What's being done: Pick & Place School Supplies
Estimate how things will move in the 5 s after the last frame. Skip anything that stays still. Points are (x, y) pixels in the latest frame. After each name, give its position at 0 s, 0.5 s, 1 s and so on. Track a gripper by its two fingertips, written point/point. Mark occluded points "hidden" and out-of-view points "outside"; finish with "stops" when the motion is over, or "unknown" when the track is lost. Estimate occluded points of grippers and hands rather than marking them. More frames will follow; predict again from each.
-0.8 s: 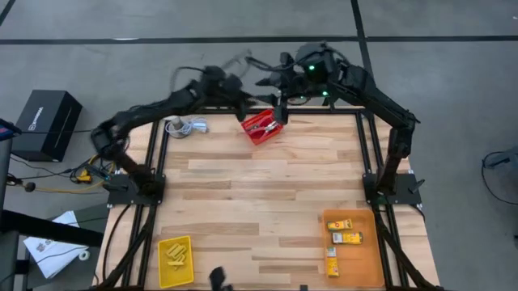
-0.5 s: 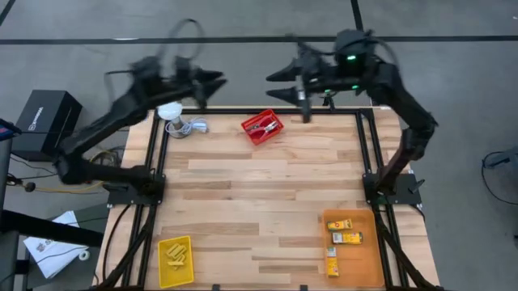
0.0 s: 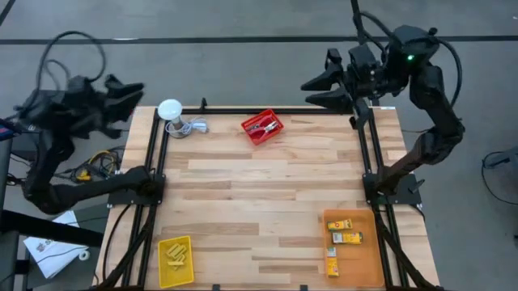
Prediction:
robot's left gripper: (152, 83)/(152, 90) (141, 91)/(137, 95) (155, 116)/(152, 124) (165, 140)/(161, 146) (191, 146)/(188, 151) (198, 149)/(196, 154) (205, 149)/(204, 153) (208, 152)/(208, 156) (209, 153)/(209, 156) (208, 164)/(207, 168) (204, 176)/(200, 181)
robot's right gripper: (305, 99)/(301, 89) (330, 132)/(321, 118) (363, 144)/(354, 129) (359, 162)/(353, 151) (341, 172)/(338, 162) (327, 180)/(325, 170) (322, 182)/(321, 171) stops

